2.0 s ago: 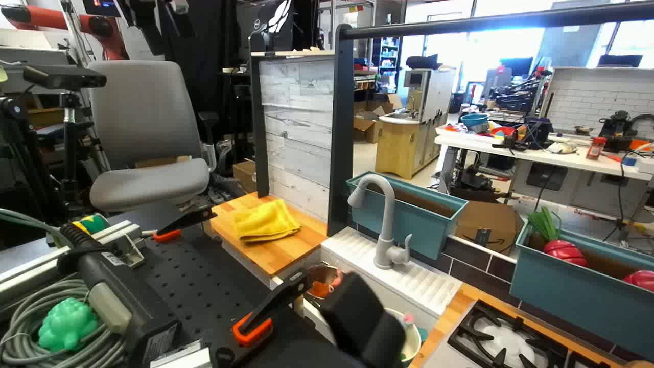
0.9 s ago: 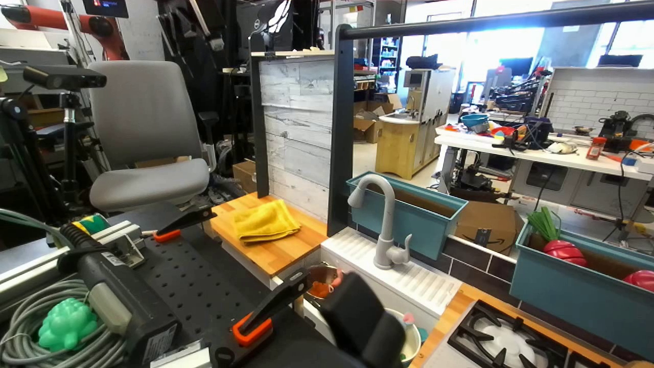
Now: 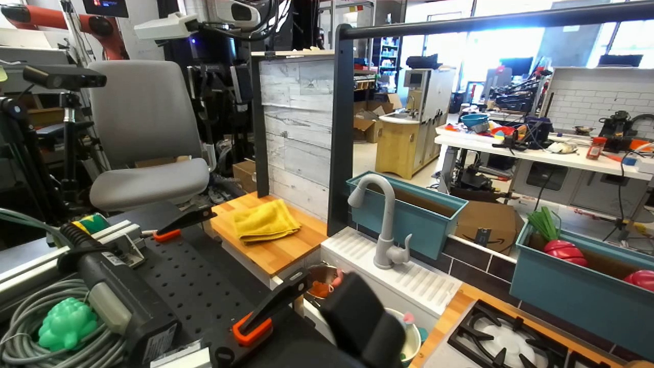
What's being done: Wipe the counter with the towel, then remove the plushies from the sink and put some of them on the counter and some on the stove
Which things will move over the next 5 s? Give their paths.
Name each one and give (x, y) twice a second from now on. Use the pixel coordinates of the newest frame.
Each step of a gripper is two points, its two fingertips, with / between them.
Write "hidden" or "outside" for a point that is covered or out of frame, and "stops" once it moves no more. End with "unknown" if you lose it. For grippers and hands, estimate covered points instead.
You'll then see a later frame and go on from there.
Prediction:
yellow towel: (266, 222) (266, 222) (266, 222) (266, 222) (266, 222) (266, 222) (264, 221) (253, 217) (257, 217) (280, 224) (253, 219)
gripper: (242, 124)/(215, 120) (244, 124)/(217, 121) (277, 162)/(254, 157) (264, 209)/(246, 199) (269, 206)/(251, 195) (279, 222)/(264, 211) (282, 234)/(267, 223) (263, 228)/(247, 219) (277, 229)/(263, 219) (304, 238)/(290, 228) (250, 225)/(235, 217)

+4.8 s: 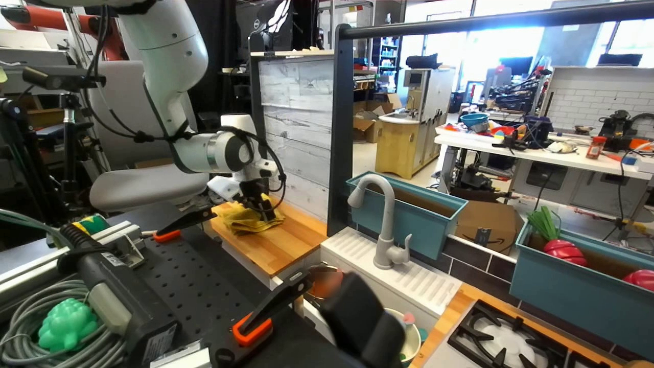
yellow towel: (249, 216) (258, 224) (279, 237) (242, 223) (255, 231) (263, 231) (244, 217) (278, 220) (265, 216) (269, 219) (279, 225)
gripper: (267, 228)/(252, 219) (263, 229)/(249, 223) (298, 245)/(284, 239) (246, 231)/(230, 222) (263, 239)/(249, 230) (295, 253)/(282, 241) (252, 226)/(239, 214) (290, 232)/(280, 219) (285, 230)/(273, 217) (263, 225)/(250, 215) (312, 244)/(301, 232)

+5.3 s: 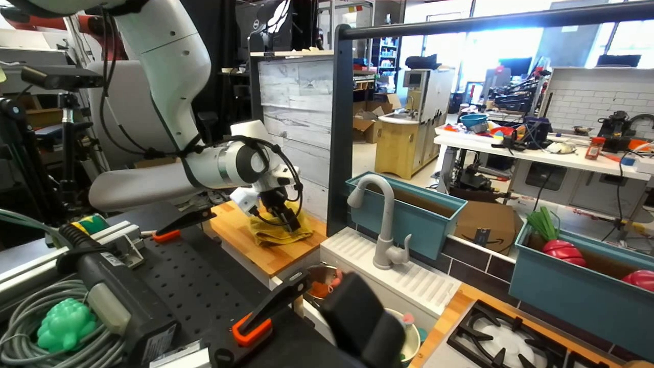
yellow towel: (280, 226) (240, 217) (291, 239) (261, 230) (231, 216) (267, 223) (251, 222) stops
gripper: (296, 237)/(283, 227) (252, 228)/(236, 219) (305, 249)/(293, 238) (281, 243)/(267, 233) (244, 229)/(230, 218) (284, 235)/(271, 224) (255, 205)/(241, 196) (284, 183)/(270, 177) (282, 185)/(267, 180) (329, 204)/(300, 206) (365, 251)/(340, 239)

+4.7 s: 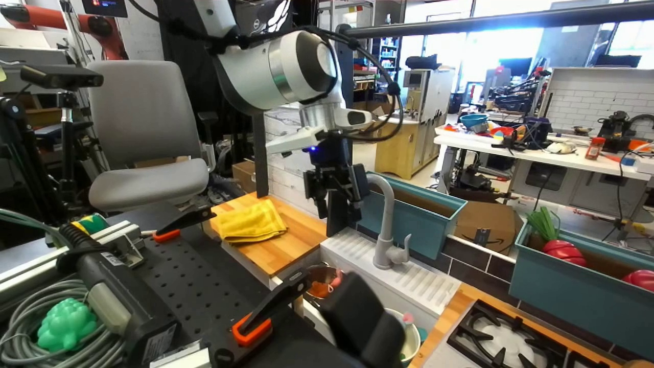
gripper: (355, 219)/(325, 217) (362, 255)/(338, 242) (353, 265)/(330, 252) (344, 296)/(327, 282) (339, 294)/(334, 290) (332, 291)/(332, 291) (327, 276)/(326, 276) (306, 232)/(301, 229) (332, 264)/(316, 250) (337, 287)/(316, 269) (339, 280)/(319, 264)

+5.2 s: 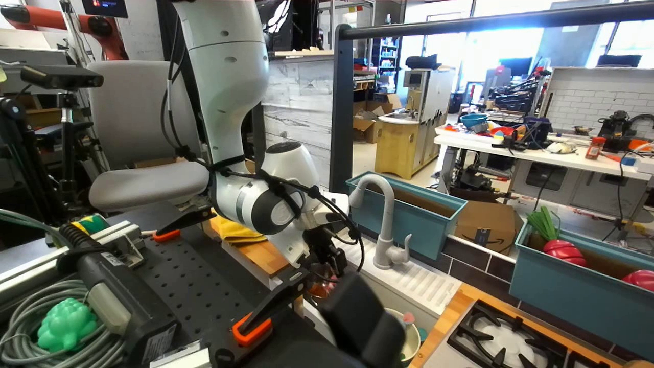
pink bunny plushie: (333, 282) (331, 287) (320, 262) (302, 224) (285, 190) (291, 202) (295, 211) (295, 211) hidden hidden hidden
gripper: (339, 275)/(324, 262) (338, 284)/(335, 281) (333, 277)/(331, 275) (288, 219)/(286, 217) (288, 179)/(284, 176) (330, 196)/(315, 187) (373, 234)/(349, 223) (343, 294)/(321, 286) (329, 293)/(309, 287) (327, 285)/(317, 281) (329, 283)/(312, 274)

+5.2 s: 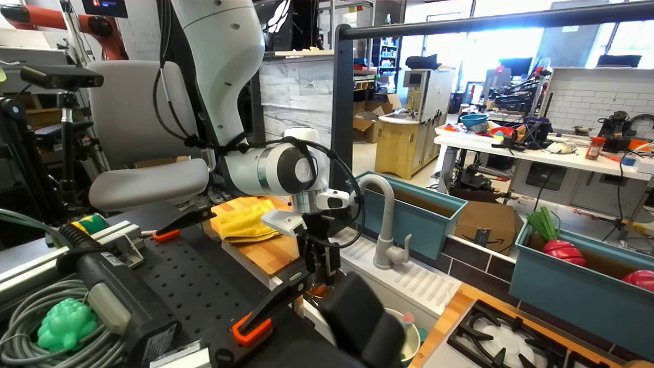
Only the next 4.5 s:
orange-brown plushie: (319, 292) (319, 292) (320, 291) (310, 249) (289, 199) (278, 191) (276, 205) stops
gripper: (330, 283)/(313, 273) (329, 290)/(320, 284) (329, 294)/(328, 293) (317, 248)/(316, 247) (281, 180)/(280, 179) (287, 181)/(279, 172) (345, 196)/(325, 180) (386, 212)/(360, 196) (405, 264)/(378, 243) (421, 287)/(390, 266)

